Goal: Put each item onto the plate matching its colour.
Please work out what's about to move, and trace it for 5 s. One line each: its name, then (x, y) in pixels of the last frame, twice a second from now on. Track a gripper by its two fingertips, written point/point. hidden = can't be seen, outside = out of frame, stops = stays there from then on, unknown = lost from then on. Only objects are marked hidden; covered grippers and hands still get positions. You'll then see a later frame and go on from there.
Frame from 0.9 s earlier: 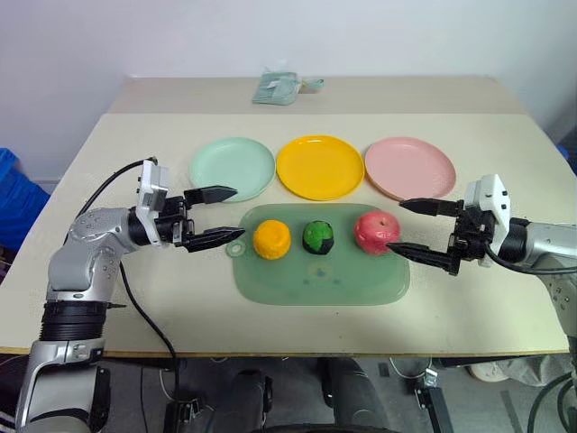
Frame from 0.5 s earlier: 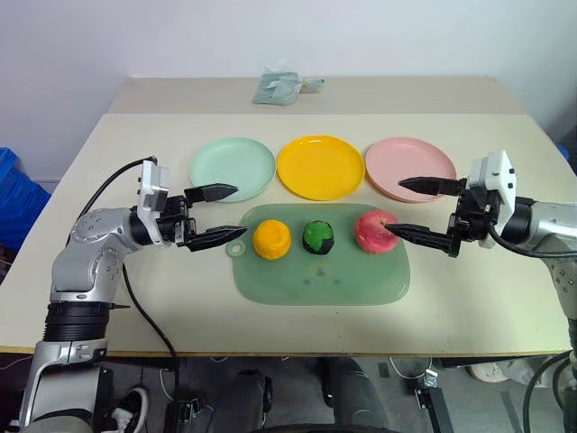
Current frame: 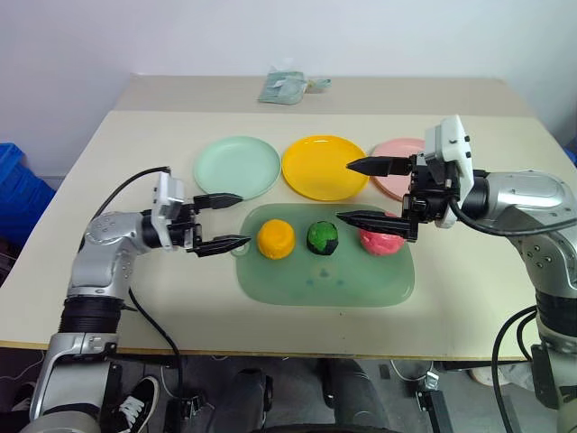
yellow round cake: (273, 239) (275, 238) (273, 201) (281, 155) (298, 164) (314, 174) stops
green and black ball: (320, 237) (320, 237) (320, 237) (320, 237) (320, 237) (320, 237) (316, 213) (312, 184) (255, 149) (213, 158) (205, 160)
left gripper: (243, 198)/(252, 238) (273, 213)/(279, 253) (279, 185)/(290, 216) (284, 147)/(301, 172) (301, 173)/(309, 203) (317, 199)/(316, 235) (319, 196)/(324, 227) (316, 170)/(326, 191) (275, 140)/(288, 164) (262, 158)/(275, 188) (265, 175)/(273, 210)
right gripper: (346, 166)/(336, 215) (347, 177)/(335, 222) (360, 153)/(339, 195) (378, 119)/(348, 157) (375, 130)/(349, 169) (372, 142)/(349, 180) (372, 139)/(348, 178) (372, 139)/(347, 177) (377, 155)/(353, 193) (385, 181)/(365, 218) (385, 203)/(367, 235)

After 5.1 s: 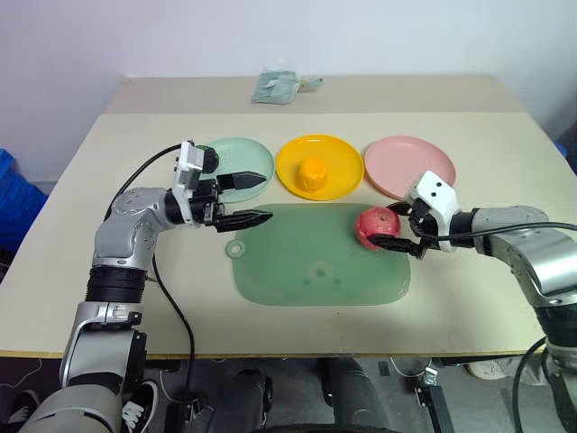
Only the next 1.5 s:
pinkish-red apple: (378, 228) (398, 144) stops
right gripper: (384, 207)/(367, 238) (403, 128)/(380, 152) (373, 49)/(343, 106) (359, 69)/(328, 124)

